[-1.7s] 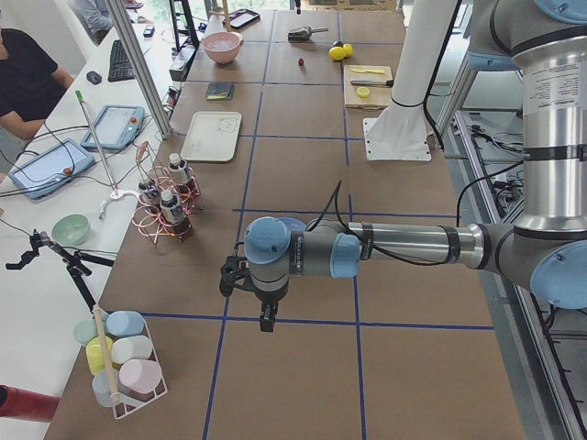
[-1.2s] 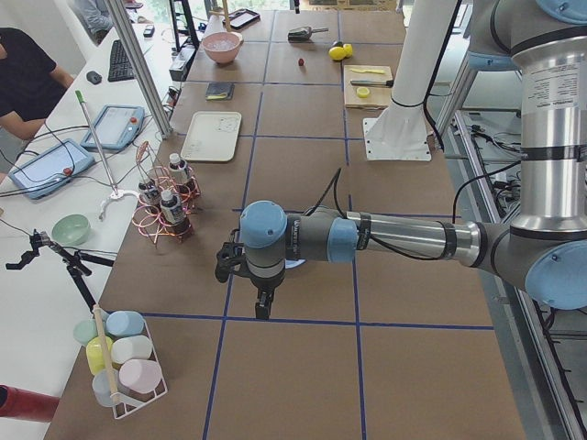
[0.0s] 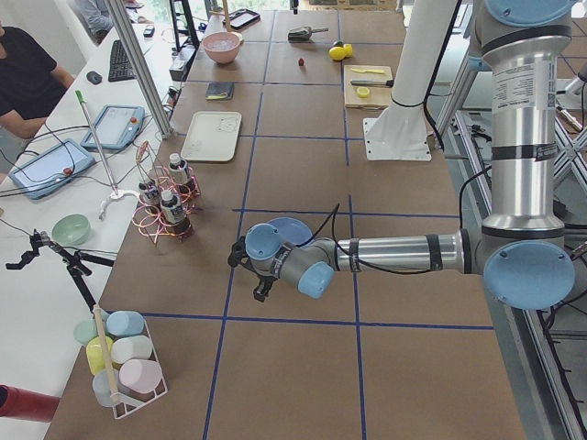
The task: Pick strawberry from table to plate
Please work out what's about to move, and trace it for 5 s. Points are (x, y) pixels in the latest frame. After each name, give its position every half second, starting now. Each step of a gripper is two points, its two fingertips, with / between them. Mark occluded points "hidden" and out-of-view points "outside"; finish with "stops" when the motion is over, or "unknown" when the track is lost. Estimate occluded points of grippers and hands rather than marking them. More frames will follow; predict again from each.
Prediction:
blue plate: (284, 243) (284, 243) (284, 243) (284, 214) (284, 181) (285, 150) (289, 138) (292, 136) (294, 133) stops
left gripper: (259, 301)/(260, 295) (260, 291)/(263, 285) (262, 282)/(265, 275) (263, 249)/(265, 243) (263, 212)/(266, 206) (265, 177)/(267, 172) (275, 161)/(278, 157) (281, 158)/(284, 154) (287, 154)/(290, 151) stops
right gripper: (295, 14)/(295, 12) (295, 14)/(295, 12) (294, 14)/(294, 12) (294, 14)/(294, 12) (294, 14)/(294, 12) (294, 14)/(294, 12) (295, 15)/(295, 13) (295, 19)/(295, 16) (296, 23)/(296, 20) (297, 31)/(297, 29) (299, 46)/(299, 43)

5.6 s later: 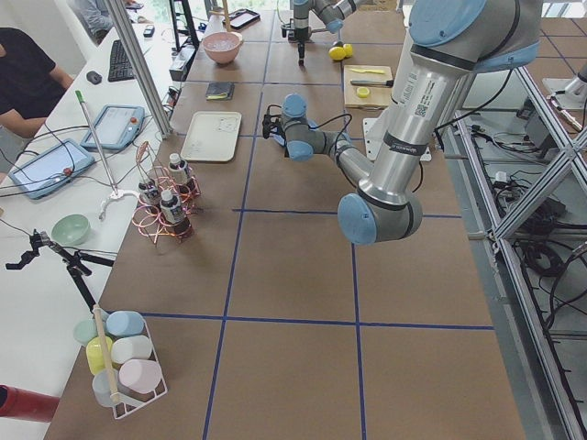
red strawberry: (301, 62) (301, 62) (301, 62) (299, 65) (293, 77) (293, 97) (294, 116) (295, 131) stops
left gripper: (287, 157)/(291, 153) (286, 158)/(290, 154) (286, 159)/(290, 155) (285, 161)/(289, 158) (282, 172)/(286, 170) (278, 195)/(282, 192) (274, 218)/(278, 215) (271, 235)/(275, 231) (271, 235)/(275, 232) (266, 244)/(270, 241) (256, 263)/(259, 260)
right gripper: (301, 64)/(301, 60) (301, 65)/(301, 61) (301, 65)/(301, 61) (299, 67)/(299, 64) (293, 79)/(293, 76) (293, 98)/(294, 96) (293, 118)/(295, 115) (293, 133)/(295, 130) (293, 135)/(296, 132) (293, 120)/(295, 117) (290, 84)/(292, 81)

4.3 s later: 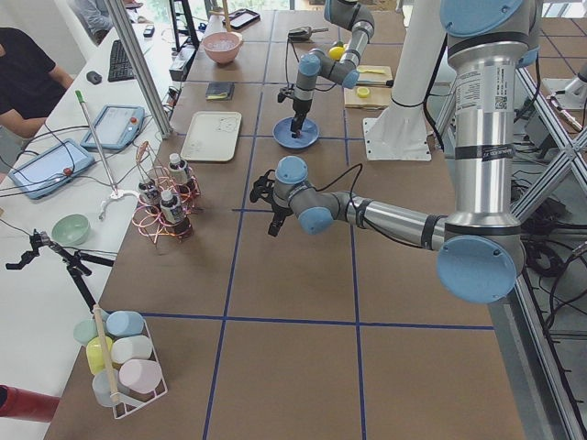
left gripper: (271, 236)/(275, 232) (261, 254)/(264, 251) (250, 273)/(254, 270) (250, 292)/(253, 288) (252, 311)/(254, 306) (253, 319)/(255, 314) (257, 325)/(258, 319) (261, 329)/(262, 324) stops
right gripper: (293, 137)/(296, 133) (291, 101)/(293, 98) (289, 65)/(290, 62) (287, 40)/(288, 37) (285, 17)/(285, 15) (288, 14)/(288, 12) stops

